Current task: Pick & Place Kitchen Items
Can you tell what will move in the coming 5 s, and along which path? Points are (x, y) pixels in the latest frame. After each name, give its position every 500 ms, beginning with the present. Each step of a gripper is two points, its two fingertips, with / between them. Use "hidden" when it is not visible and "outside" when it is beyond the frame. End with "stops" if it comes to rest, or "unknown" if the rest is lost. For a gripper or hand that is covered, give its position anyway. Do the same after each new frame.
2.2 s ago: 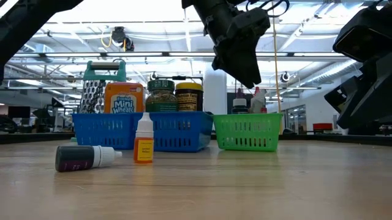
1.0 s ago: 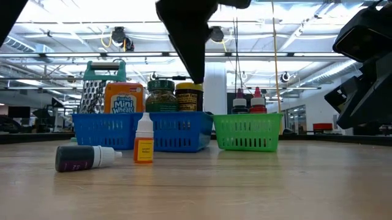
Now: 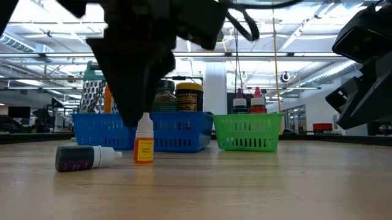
small orange dropper bottle with yellow label: (144, 141) (144, 141) (143, 141) (172, 110) (221, 59) (236, 67) (243, 78) (250, 94) (249, 101) (251, 106) (256, 130)
robot's left gripper: (142, 124)/(132, 127) (144, 139)/(134, 142) (144, 140)/(142, 140) (164, 123)/(163, 122) (223, 62)/(223, 59) (241, 70)/(241, 68) (247, 80)/(248, 79) (250, 97)/(251, 96) (251, 104)/(252, 103) (253, 107)/(255, 106) (251, 108)/(256, 106)

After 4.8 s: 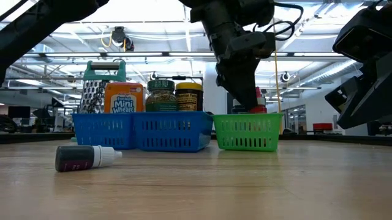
small orange dropper bottle with yellow label: (255, 126) (259, 138) (260, 142) stops
robot's left gripper: (251, 108)/(255, 106) (227, 111)/(230, 108) (211, 82)/(210, 76) (152, 70)/(150, 64) (83, 124)/(72, 128) (97, 114)/(91, 117) (127, 71)/(129, 54) (114, 97)/(122, 80) (94, 109)/(103, 94) (75, 148)/(84, 139) (69, 176)/(80, 170)
robot's right gripper: (352, 119)/(343, 123) (352, 119)/(343, 123) (352, 119)/(343, 123) (352, 119)/(343, 123) (351, 116)/(342, 120) (350, 111)/(340, 116) (349, 108)/(339, 113) (348, 107)/(338, 112) (347, 106)/(338, 112) (344, 106)/(335, 111) (344, 108)/(335, 113)

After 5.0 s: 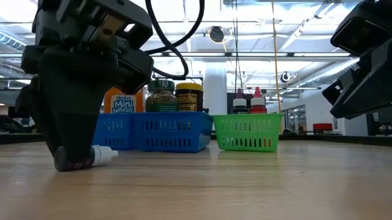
small dark dropper bottle with purple label: (84, 157) (89, 156) (195, 90) (232, 62) (233, 68) (238, 71) (240, 133) (240, 141) stops
robot's left gripper: (69, 175)/(80, 169) (91, 167)/(93, 166) (193, 95)/(196, 92) (234, 66)/(236, 63) (235, 73)/(237, 70) (238, 78)/(244, 73) (235, 85)/(245, 76) (239, 79)/(247, 70) stops
robot's right gripper: (344, 108)/(335, 113) (344, 108)/(335, 113) (345, 109)/(336, 114) (345, 109)/(336, 114) (345, 109)/(336, 114) (344, 109)/(335, 114) (344, 98)/(335, 104) outside outside outside outside

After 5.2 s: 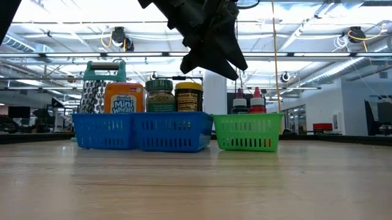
yellow Pops cereal box: hidden hidden hidden hidden hidden hidden (359, 17) (291, 10) (249, 1) (223, 0) (228, 0)
robot's left gripper: (239, 77)/(247, 68) (239, 77)/(247, 68) (239, 77)/(247, 68) (239, 77)/(247, 68) (239, 77)/(247, 68) (239, 77)/(246, 68) (223, 33)/(227, 22) outside outside outside outside

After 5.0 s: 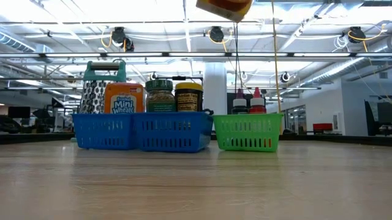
yellow Pops cereal box: (228, 0) (224, 0) (218, 2) (200, 13) (165, 32) (135, 53) (123, 88) (124, 91) (124, 90) (120, 96) (116, 101)
robot's left gripper: outside outside outside (196, 11)/(199, 8) (163, 32)/(166, 30) (134, 50)/(136, 47) (122, 86)/(123, 84) (124, 85)/(124, 83) (123, 86)/(124, 83) (125, 83)/(128, 75) (139, 49)/(141, 36)
robot's right gripper: outside outside outside outside/(252, 4) (270, 10)/(263, 19) (271, 9)/(265, 18) (269, 3)/(263, 13) (269, 3)/(263, 13) (269, 2)/(263, 12) (269, 2)/(263, 12) (257, 17)/(254, 25)

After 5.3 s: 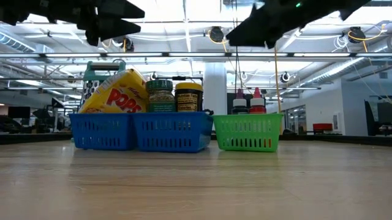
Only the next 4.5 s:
robot's left gripper: (141, 27)/(145, 13) (144, 34)/(150, 21) (161, 44)/(168, 38) (169, 70)/(174, 70) (179, 81)/(178, 87) (183, 91)/(178, 97) (181, 94)/(176, 99) (183, 94)/(179, 98) (183, 106)/(178, 111) (179, 112)/(178, 114)
robot's right gripper: (229, 39)/(231, 43) (213, 58)/(217, 63) (213, 58)/(215, 65) (213, 54)/(214, 61) (215, 57)/(216, 63) (217, 59)/(217, 65) stops

